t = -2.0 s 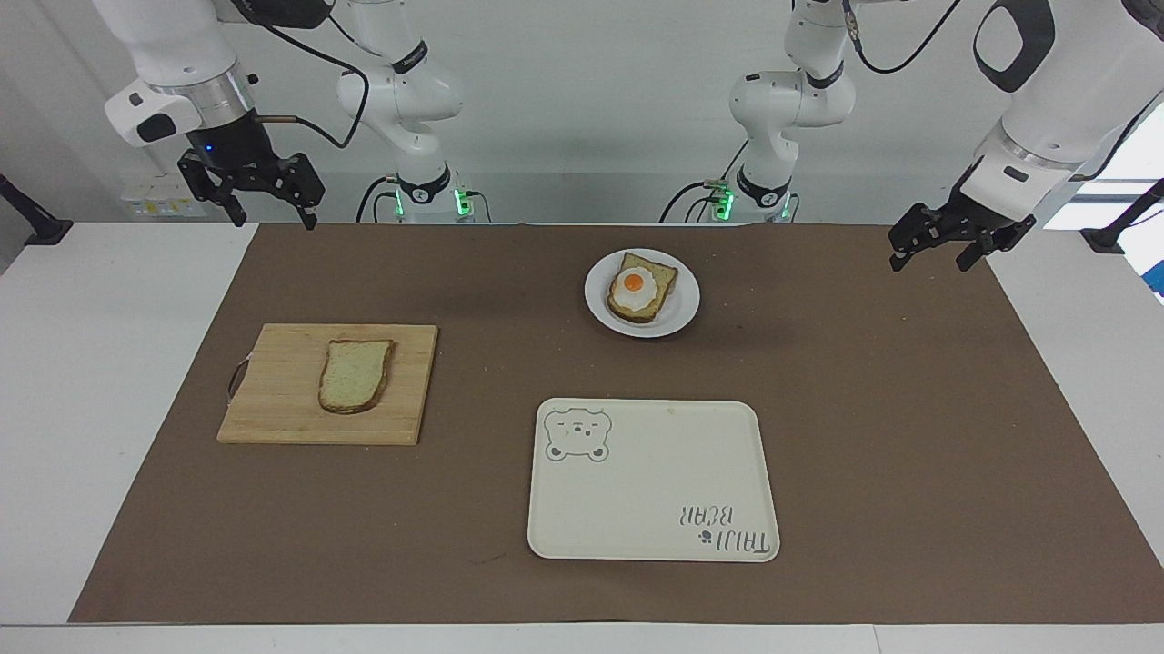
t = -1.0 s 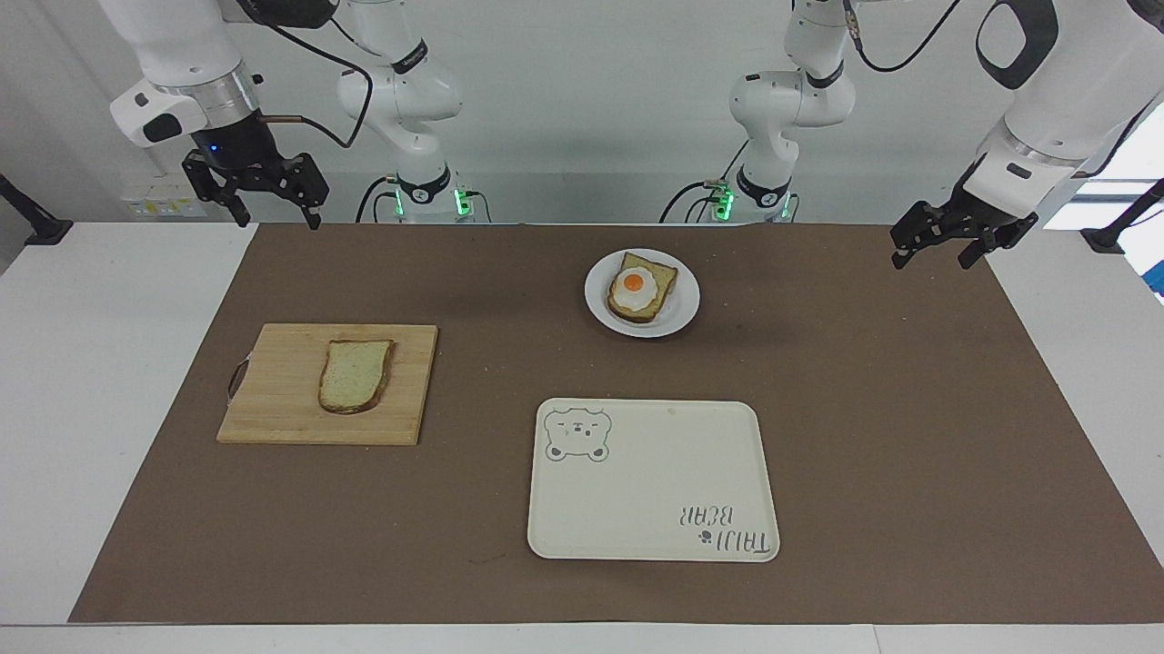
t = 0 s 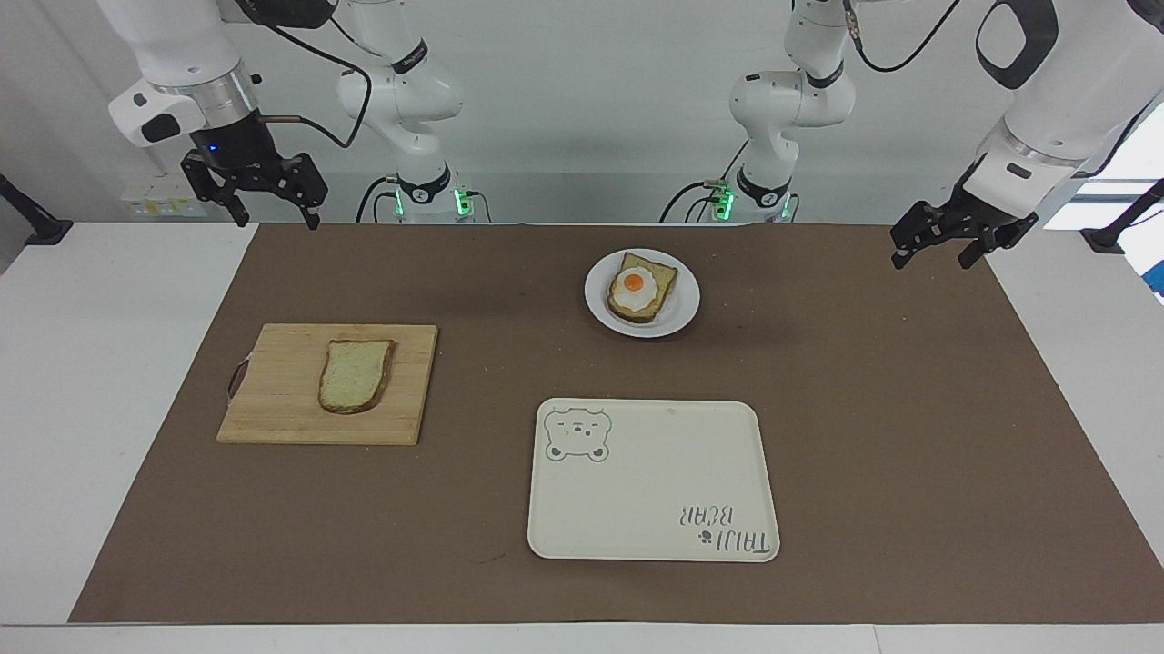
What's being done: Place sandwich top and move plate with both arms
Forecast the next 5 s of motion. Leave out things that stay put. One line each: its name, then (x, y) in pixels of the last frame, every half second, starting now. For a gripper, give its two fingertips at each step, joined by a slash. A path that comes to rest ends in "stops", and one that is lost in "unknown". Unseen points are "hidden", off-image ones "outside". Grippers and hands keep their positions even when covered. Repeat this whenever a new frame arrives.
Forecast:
robot's right gripper: (246, 222)/(313, 225) (246, 222)/(312, 225) (246, 222)/(312, 225) (246, 222)/(312, 225) (246, 222)/(312, 225) (246, 222)/(312, 225) (245, 253)/(308, 257) (257, 322)/(315, 318) (279, 364)/(331, 355) (295, 379)/(341, 367) (304, 379)/(347, 367)

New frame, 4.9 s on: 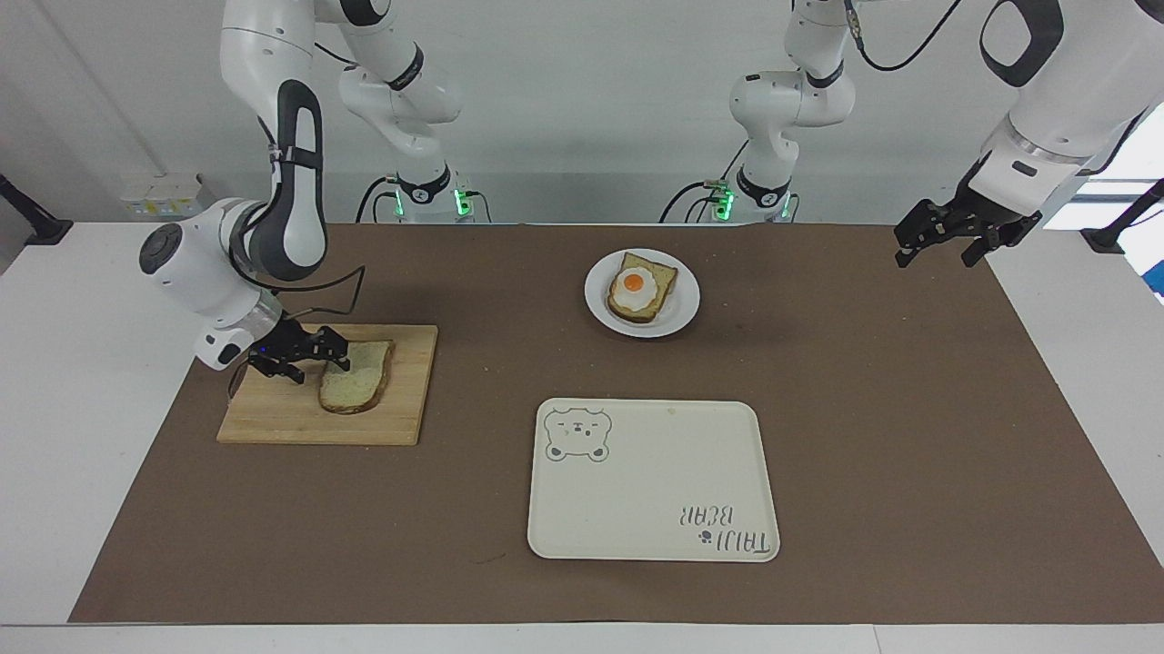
plain bread slice: (357, 374) (357, 374) (355, 374) (354, 377) (352, 378) (353, 365) (396, 347) (509, 321) (526, 317) (588, 299) (638, 286)
robot's right gripper: (302, 379)/(346, 367) (324, 378)/(341, 373) (327, 376)/(334, 374) (329, 376)/(332, 375) (322, 371)/(326, 370) (338, 347)/(341, 346) (411, 337)/(415, 336) (487, 319)/(491, 318) (543, 305)/(547, 304) (600, 288)/(604, 287) (620, 287)/(624, 286)

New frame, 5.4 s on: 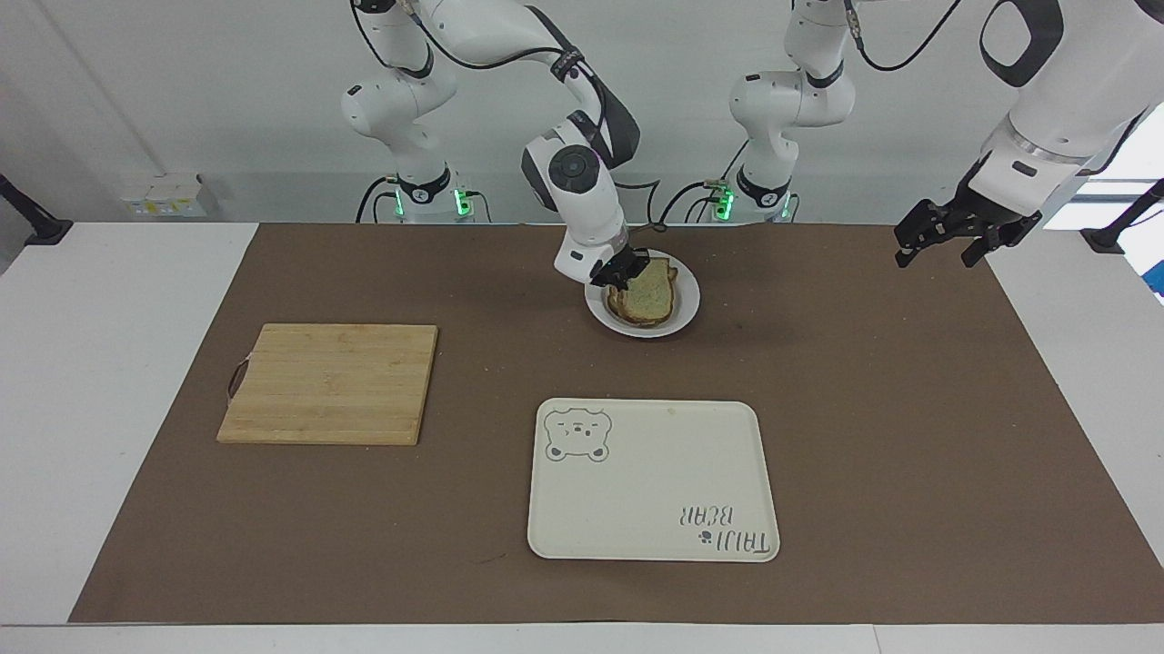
robot's left gripper: (905, 261)/(966, 260) (905, 261)/(966, 260) (905, 261)/(966, 260) (905, 261)/(966, 260) (905, 261)/(966, 260) (903, 261)/(964, 260) (877, 257)/(934, 262) (821, 296)/(864, 309) (769, 318)/(803, 339) (717, 315)/(747, 336) (696, 307)/(718, 322)
robot's right gripper: (619, 291)/(622, 291) (610, 297)/(630, 292) (561, 314)/(609, 304) (480, 318)/(535, 313) (413, 292)/(472, 289) (333, 258)/(395, 259) (275, 230)/(337, 236) (253, 220)/(319, 226) (250, 207)/(316, 213) stops

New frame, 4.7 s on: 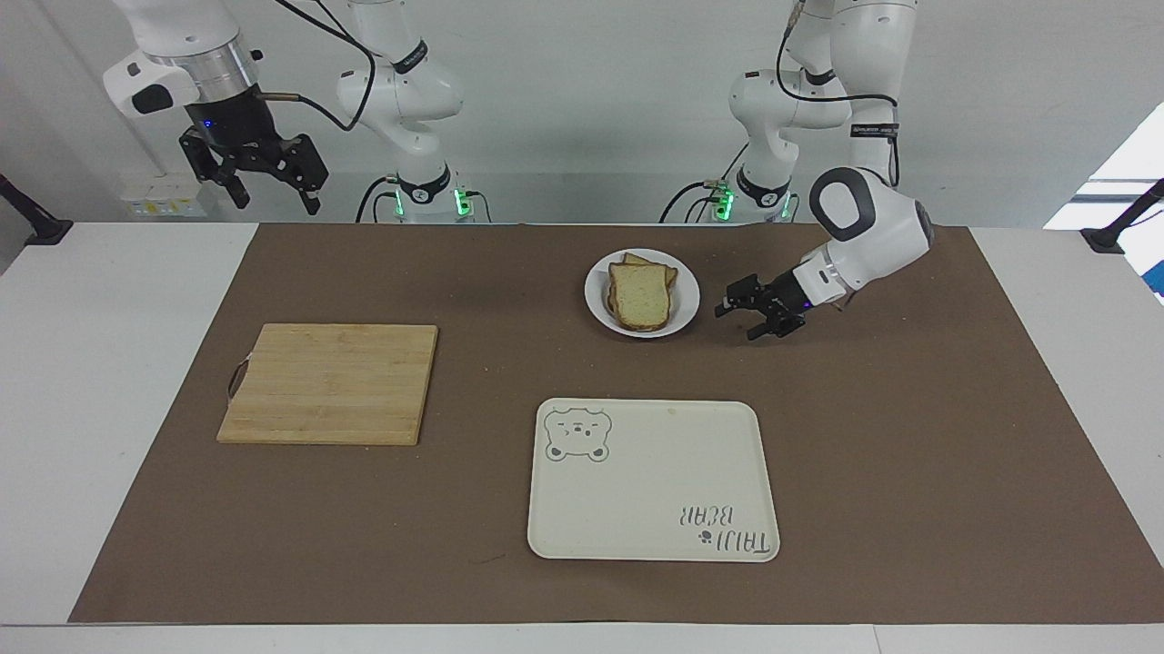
plain bread slice: (640, 296) (640, 296) (636, 296) (629, 294) (637, 302) (651, 359) (656, 413) (660, 461) (662, 472) stops
white round plate: (642, 292) (642, 292) (640, 292) (634, 290) (642, 298) (655, 353) (659, 406) (662, 455) (664, 465) stops
bread slice with fried egg: (642, 287) (642, 287) (638, 287) (632, 286) (640, 294) (652, 348) (655, 400) (658, 450) (660, 459) stops
robot's left gripper: (700, 311)/(729, 331) (690, 298)/(707, 311) (677, 292)/(681, 295) (679, 291)/(680, 292) (705, 308)/(706, 310) (717, 360)/(718, 361) (725, 423)/(726, 424) (721, 448)/(726, 450) (763, 432)/(787, 437) (826, 391)/(874, 391) (882, 299)/(943, 296)

